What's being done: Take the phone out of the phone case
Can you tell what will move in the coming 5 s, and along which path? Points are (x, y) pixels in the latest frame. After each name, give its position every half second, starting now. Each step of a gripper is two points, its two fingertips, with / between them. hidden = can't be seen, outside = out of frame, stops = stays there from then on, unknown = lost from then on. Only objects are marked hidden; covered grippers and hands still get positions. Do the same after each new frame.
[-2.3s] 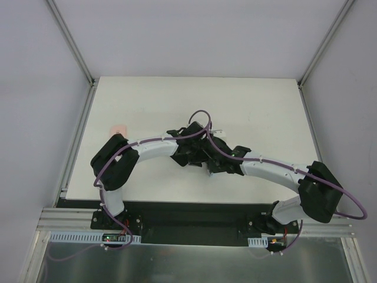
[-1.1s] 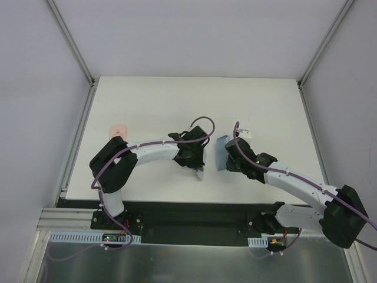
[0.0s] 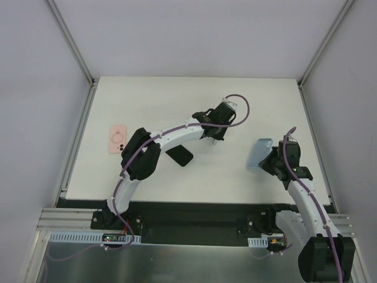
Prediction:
light blue phone case: (260, 154) (264, 157) (271, 160) (272, 161) (272, 161) (272, 161) (272, 161) (272, 161) (272, 161) hidden hidden
black phone with light rim: (218, 132) hidden (237, 134) (237, 134) hidden (237, 134) stops
black phone in black case: (178, 153) (178, 153) (178, 153) (178, 153) (178, 153) (178, 153) (178, 153) (178, 153) (178, 153) (181, 156) (184, 159)
robot's left gripper: (221, 136)/(221, 136) (231, 127)/(231, 127) (235, 132)/(236, 133) (236, 135)/(241, 141) (229, 135)/(240, 146) (184, 137)/(202, 141) (152, 146)/(172, 144) (138, 147)/(158, 143) (139, 149)/(159, 145) (137, 149)/(157, 145) (155, 152)/(171, 148)
robot's right gripper: (261, 164)/(262, 164) (264, 167)/(264, 168) (268, 164)/(276, 174) (272, 163)/(282, 176) (272, 165)/(283, 178) (260, 155)/(278, 165) (200, 155)/(218, 149) (180, 159)/(196, 150) (176, 163)/(191, 153) (178, 160)/(189, 153) (187, 166)/(198, 160)

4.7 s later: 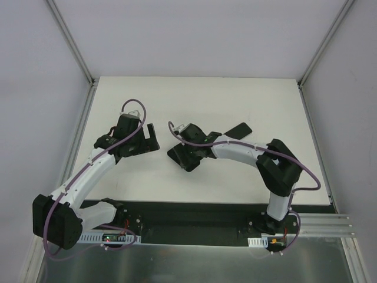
black phone in black case: (184, 159) (183, 160) (183, 161) (184, 160) (182, 163) hidden hidden (192, 165) (189, 172) (190, 175) (193, 176)
robot's left gripper: (141, 151)/(160, 146) (167, 160)/(180, 152) (172, 163)/(183, 152) (180, 157)/(180, 157) (180, 160)/(181, 159) (181, 157)/(181, 157) (178, 162)/(184, 151) (164, 145)/(173, 137) (174, 149)/(179, 148) (182, 164)/(186, 167) (187, 175)/(188, 175)
robot's right gripper: (184, 165)/(195, 157) (187, 168)/(198, 162) (184, 167)/(195, 162) (182, 166)/(193, 162) (179, 171)/(195, 158) (184, 168)/(190, 162) (189, 164)/(190, 163) (197, 167)/(198, 166) (195, 171)/(195, 170) (200, 172)/(200, 171) (203, 173)/(203, 173)

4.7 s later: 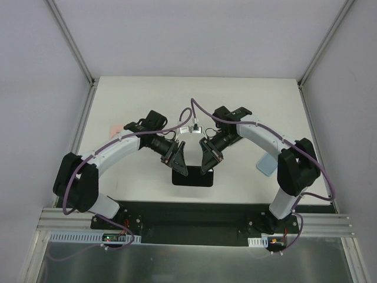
black phone in black case: (193, 176) (194, 175) (192, 174) (191, 168) (189, 161) (187, 152) (185, 148) (181, 149) (185, 156) (183, 156) (178, 152)
robot's left gripper: (185, 171)/(189, 173) (188, 174)/(189, 175) (188, 166)/(188, 166) (187, 162)/(187, 162) (184, 157)/(184, 157) (182, 149)/(182, 149) (179, 149)/(179, 149) (174, 155)/(179, 147) (171, 152)/(175, 147) (175, 155)/(176, 151) (178, 154)/(177, 149)
robot's right gripper: (201, 173)/(201, 172) (203, 172)/(203, 172) (202, 170)/(202, 169) (198, 167)/(200, 166) (197, 152)/(207, 156) (196, 148)/(205, 156) (188, 144)/(189, 147) (181, 142)/(181, 143) (182, 151)/(183, 151) (179, 148)/(180, 149) (174, 144)/(175, 144)

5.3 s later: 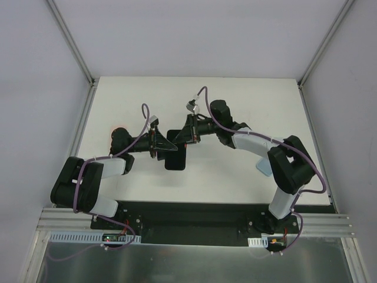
black phone in black case: (176, 150) (176, 149) (176, 146) (176, 142) (174, 139) (174, 137) (173, 137) (173, 133) (171, 128) stops
robot's left gripper: (178, 154)/(177, 149) (177, 151)/(177, 151) (178, 148)/(178, 147) (177, 142)/(177, 142) (177, 140)/(177, 140) (176, 139)/(176, 138) (175, 137)/(174, 137) (175, 136)/(175, 136) (173, 126)/(172, 125) (173, 129)/(172, 128) (171, 128)/(170, 128)
robot's right gripper: (173, 142)/(173, 143) (171, 136)/(175, 142) (191, 138)/(199, 142) (183, 151)/(187, 154) (181, 150)/(182, 152) (181, 147)/(182, 149) (181, 147)/(181, 148) (180, 148)/(181, 149) (176, 143)/(176, 143) (178, 154)/(178, 153) (183, 145)/(180, 143)

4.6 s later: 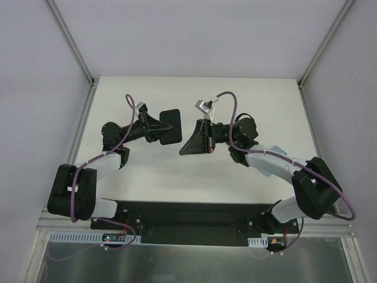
robot's right gripper: (180, 151)/(180, 151) (184, 142)/(182, 142) (176, 143)/(175, 142) (173, 149)/(173, 148) (173, 151)/(173, 150) (174, 158)/(174, 155) (174, 162)/(174, 160) (175, 158)/(176, 151) (172, 146)/(172, 143) (172, 144)/(172, 143) (173, 142)/(172, 141)

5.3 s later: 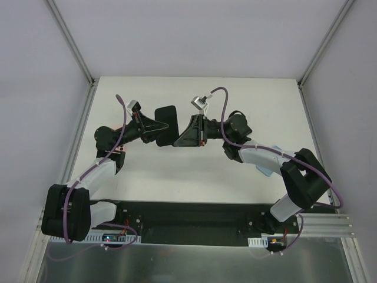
black phone in black case: (167, 126) (166, 127) (164, 126) (162, 122) (159, 118) (157, 115) (157, 116) (158, 120) (160, 121) (161, 123) (162, 127)
robot's left gripper: (168, 127)/(167, 126) (167, 129)/(166, 128) (166, 128)/(165, 127) (164, 126)/(164, 125) (162, 121)/(162, 121) (161, 118)/(160, 118) (162, 120)/(161, 119) (163, 126)/(163, 125) (165, 128)/(165, 127) (165, 130)/(165, 129) (165, 131)/(165, 131)
robot's right gripper: (174, 143)/(173, 143) (174, 147)/(173, 146) (174, 146)/(173, 145) (173, 142)/(172, 141) (173, 134)/(173, 134) (172, 128)/(172, 129) (175, 123)/(175, 124) (171, 114)/(173, 116) (169, 117)/(171, 118) (168, 122)/(171, 123) (166, 126)/(169, 126)

